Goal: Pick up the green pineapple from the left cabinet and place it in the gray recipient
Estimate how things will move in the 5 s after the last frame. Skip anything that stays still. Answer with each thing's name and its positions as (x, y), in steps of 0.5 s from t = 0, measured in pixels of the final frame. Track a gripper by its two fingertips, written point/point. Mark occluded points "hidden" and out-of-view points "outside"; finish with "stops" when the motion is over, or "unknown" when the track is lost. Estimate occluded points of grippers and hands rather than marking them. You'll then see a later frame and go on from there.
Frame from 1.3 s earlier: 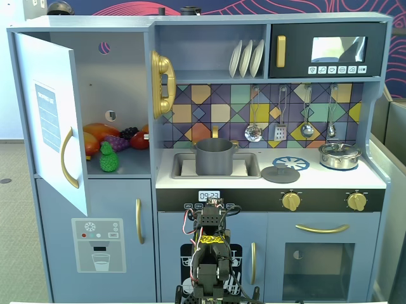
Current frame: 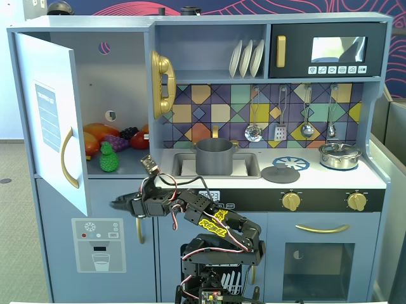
green toy pineapple: (108, 158) (108, 158) (108, 158) (108, 158) (108, 158) (108, 158) (109, 157) (107, 147) (138, 128) hidden hidden
black robot gripper: (109, 204)/(112, 202) (109, 187)/(114, 185) (103, 177)/(127, 171) (99, 172)/(124, 165) (95, 167)/(121, 160) (94, 163)/(119, 157) (98, 162)/(115, 157) (97, 153)/(113, 149) (126, 135)/(145, 130) (158, 133)/(176, 130) (190, 137)/(205, 136)

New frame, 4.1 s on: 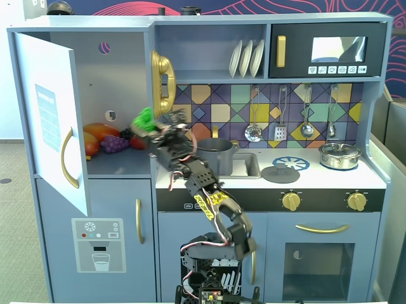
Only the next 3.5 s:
green toy pineapple: (145, 123) hidden hidden hidden (223, 151) (220, 152) hidden (215, 159)
black robot gripper: (133, 130)/(153, 125) (165, 134)/(182, 131) (196, 138)/(211, 137) (208, 138)/(229, 138) (207, 165)/(237, 166) (209, 204)/(234, 204) (209, 208)/(212, 208) (211, 208)/(214, 208)

